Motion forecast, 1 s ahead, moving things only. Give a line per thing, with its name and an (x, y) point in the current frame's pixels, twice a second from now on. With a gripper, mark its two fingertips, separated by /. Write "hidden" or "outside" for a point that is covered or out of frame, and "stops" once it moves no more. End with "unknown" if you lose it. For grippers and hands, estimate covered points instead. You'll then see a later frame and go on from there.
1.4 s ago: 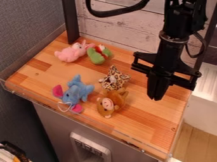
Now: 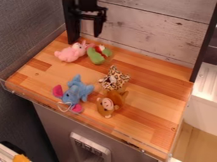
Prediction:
robot gripper: (75, 34)/(96, 37) (68, 37)/(88, 39) (65, 53)/(85, 54)

